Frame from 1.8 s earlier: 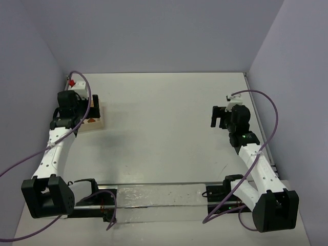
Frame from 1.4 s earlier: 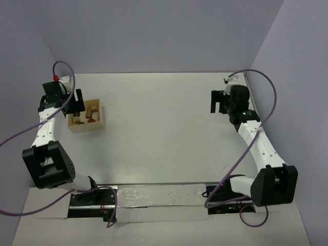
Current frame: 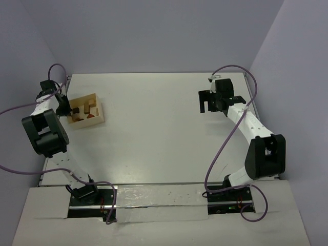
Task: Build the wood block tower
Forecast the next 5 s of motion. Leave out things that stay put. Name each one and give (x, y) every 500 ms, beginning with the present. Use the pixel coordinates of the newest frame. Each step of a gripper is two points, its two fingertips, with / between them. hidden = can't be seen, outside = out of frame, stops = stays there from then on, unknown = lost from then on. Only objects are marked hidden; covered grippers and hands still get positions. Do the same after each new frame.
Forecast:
light wooden box: (86, 111) (102, 106) (119, 102) (129, 103) (136, 106) (144, 109) (136, 101) (141, 104) (142, 104) (143, 103) (145, 103)
long brown block: (75, 118) hidden hidden hidden hidden hidden (158, 134) hidden hidden hidden hidden
plain light wood cube: (92, 103) hidden hidden hidden hidden hidden (140, 120) (137, 126) stops
dark brown block: (76, 110) hidden hidden hidden hidden (167, 162) stops
dark brown block: (80, 120) hidden hidden hidden hidden (164, 144) stops
robot's left gripper: (70, 115)/(70, 115) (89, 95)/(89, 95) (109, 96)/(109, 96) (123, 96)/(123, 96) (145, 108)/(145, 108) (148, 107)/(148, 107) (144, 97)/(144, 97) (143, 99)/(143, 99) (145, 99)/(145, 99) (145, 98)/(145, 98) (149, 99)/(149, 99)
robot's right gripper: (201, 108)/(217, 106) (204, 104)/(221, 102) (205, 107)/(223, 105) (207, 107)/(224, 105) (211, 106)/(229, 105) stops

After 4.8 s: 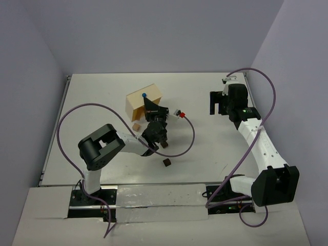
light wooden box: (143, 102) (147, 105) (147, 103) (142, 101) (146, 107) (147, 108) (149, 105) (151, 108) (147, 108) (147, 98) (140, 99)
robot's left gripper: (145, 97)/(145, 97) (151, 100)/(151, 100) (146, 103)/(146, 103) (139, 100)/(139, 100) (149, 102)/(149, 102) (151, 107)/(151, 107) (157, 108)/(157, 108) (155, 106)/(155, 106) (154, 103)/(154, 103) (149, 89)/(149, 89) (138, 102)/(138, 102)

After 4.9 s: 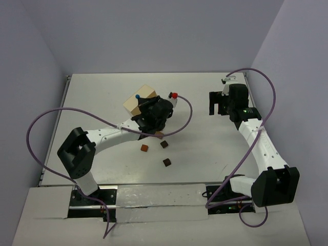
light wooden box: (140, 101) (135, 89) (134, 110) (144, 110) (140, 106) (141, 105) (141, 105) (135, 100) (131, 107) (104, 82) (82, 80)
robot's left gripper: (140, 98)/(140, 98) (134, 87)/(134, 87) (135, 101)/(135, 101) (149, 107)/(149, 107) (147, 103)/(147, 103) (152, 100)/(152, 100) (149, 101)/(149, 101) (141, 93)/(141, 93) (148, 108)/(148, 108) (127, 81)/(127, 81) (72, 68)/(72, 68)
robot's right gripper: (210, 108)/(228, 106) (211, 107)/(228, 106) (210, 108)/(228, 106) (210, 108)/(227, 106) (209, 108)/(226, 106) (208, 107)/(226, 106) (209, 107)/(226, 105) (209, 108)/(227, 106) (209, 108)/(227, 106) (209, 108)/(226, 106) (205, 106)/(222, 103)

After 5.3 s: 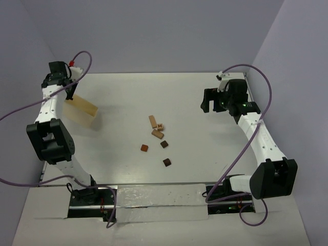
light wooden box: (80, 111) (84, 107) (82, 99) (79, 103) stops
robot's left gripper: (67, 97)/(67, 97) (69, 101)/(69, 101) (67, 98)/(67, 98) (59, 103)/(72, 106) (47, 79)/(63, 84) (62, 139)/(69, 149) (68, 162)/(72, 173) (66, 156)/(69, 168) (74, 161)/(74, 166) (104, 123)/(105, 128) (138, 130)/(140, 134)
robot's right gripper: (201, 106)/(217, 104) (197, 106)/(213, 104) (195, 106)/(210, 104) (193, 107)/(209, 104) stops

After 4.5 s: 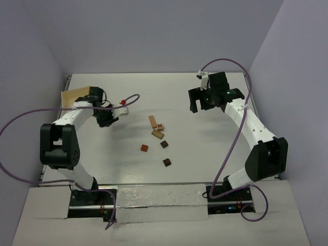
long tan block: (153, 121) (153, 121) (153, 121) (153, 121) (153, 121) (153, 121) (155, 120) (168, 111) (165, 120) (155, 135) (158, 130)
long brown block: (158, 134) (158, 134) (158, 134) (158, 134) (158, 134) (158, 134) (158, 134) (158, 134) (156, 136) (148, 145) (141, 152)
plain light wood cube: hidden hidden hidden (145, 135) (145, 135) (145, 135) (145, 135) (145, 135) (145, 135) (140, 137) (136, 139)
wood cube with letter H: (160, 127) (160, 127) (160, 127) (160, 127) (160, 127) (160, 127) (160, 127) (162, 127) (159, 130) (149, 139) (142, 146)
red-brown block: (145, 148) (145, 148) (145, 148) (145, 148) (145, 148) (145, 148) (145, 148) (145, 148) (145, 148) (141, 153) (137, 157)
robot's left gripper: (108, 121)/(109, 126) (139, 130)/(141, 134) (144, 134)/(146, 138) (140, 117)/(146, 127) (104, 94)/(115, 99) (104, 96)/(116, 100) (104, 96)/(116, 100) (106, 97)/(118, 102) (107, 97)/(120, 102) (103, 97)/(117, 98) (99, 96)/(114, 97)
robot's right gripper: (190, 109)/(206, 104) (191, 107)/(207, 104) (186, 105)/(203, 104) (171, 106)/(187, 105) (149, 117)/(163, 114) (147, 121)/(158, 119) (150, 123)/(154, 122) (164, 113)/(168, 112) (167, 122)/(170, 120) (152, 139)/(154, 136) (150, 139)/(154, 136)

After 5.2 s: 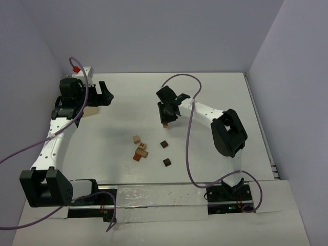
long tan block: (165, 122) (160, 125) stops
robot's left gripper: (97, 95)/(113, 96) (93, 96)/(109, 94) (93, 97)/(109, 94) (93, 98)/(109, 96) (101, 97)/(116, 99) (128, 122)/(139, 129) (132, 131)/(144, 139) (134, 136)/(145, 143) (134, 135)/(146, 142) (135, 139)/(145, 145) (136, 140)/(146, 147)
robot's right gripper: (161, 123)/(165, 122) (157, 126)/(161, 126) (156, 127)/(161, 127) (148, 127)/(163, 127) (150, 108)/(167, 103) (170, 136)/(185, 128) stops

